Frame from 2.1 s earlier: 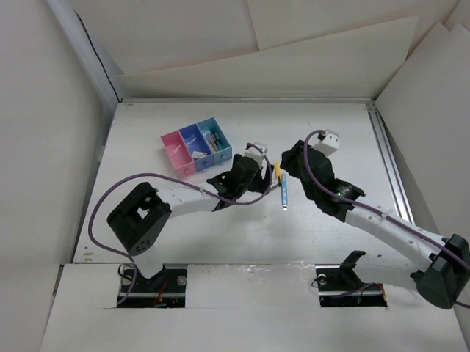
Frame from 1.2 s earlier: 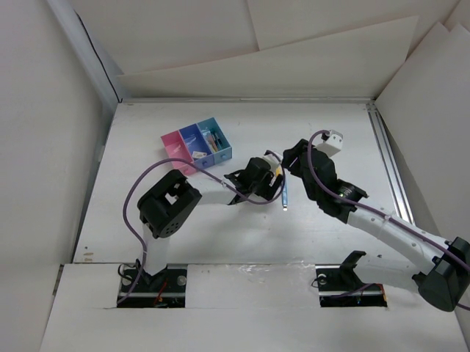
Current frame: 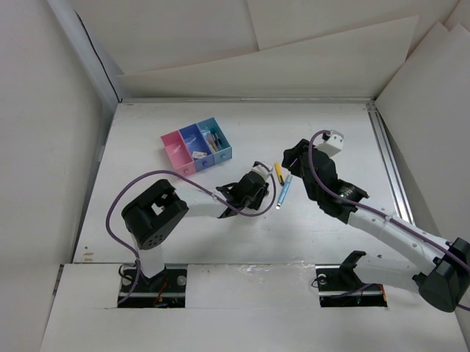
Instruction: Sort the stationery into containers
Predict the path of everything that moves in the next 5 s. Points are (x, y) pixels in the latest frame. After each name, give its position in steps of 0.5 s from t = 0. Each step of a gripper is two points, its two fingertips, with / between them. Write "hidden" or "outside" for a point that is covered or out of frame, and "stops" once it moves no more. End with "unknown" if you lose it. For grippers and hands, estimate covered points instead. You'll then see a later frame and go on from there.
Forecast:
robot's left gripper: (253, 196)/(260, 199) (250, 194)/(269, 203) (256, 191)/(266, 196) (247, 186)/(254, 188) (193, 142)/(199, 138) (189, 141)/(203, 133) (257, 159)/(268, 159) (270, 168)/(282, 169) (273, 169)/(281, 170) (269, 175)/(273, 175) (221, 134)/(225, 133)
robot's right gripper: (286, 151)/(298, 156) (286, 151)/(297, 156) (285, 151)/(297, 156) (291, 153)/(302, 157) (288, 153)/(299, 158) (288, 154)/(298, 158) (301, 154)/(301, 154) (318, 152)/(318, 152) (315, 153)/(316, 153) stops

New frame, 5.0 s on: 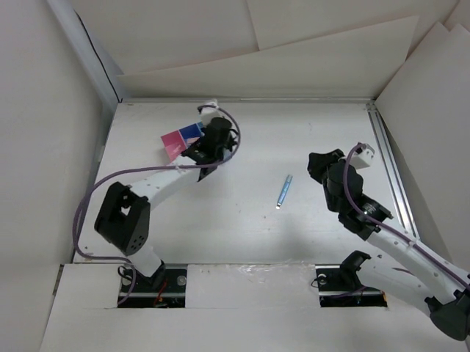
robot's left gripper: (227, 135)/(230, 134) (177, 139)/(180, 137) (171, 156)/(180, 150) (203, 143)/(216, 138) (269, 185)/(287, 189) (282, 185)/(291, 188) (277, 188)/(281, 189) (231, 153)/(235, 152) (184, 139)/(188, 136) (172, 146)/(177, 143) (170, 146)/(184, 136)
robot's right gripper: (312, 153)/(313, 154) (306, 154)/(308, 155) (306, 154)/(308, 155) (306, 154)/(307, 156) (307, 153)/(312, 156) (309, 152)/(314, 155) (309, 151)/(315, 155) (311, 151)/(317, 156) (305, 154)/(312, 158) (301, 156)/(307, 160) (300, 156)/(307, 160)

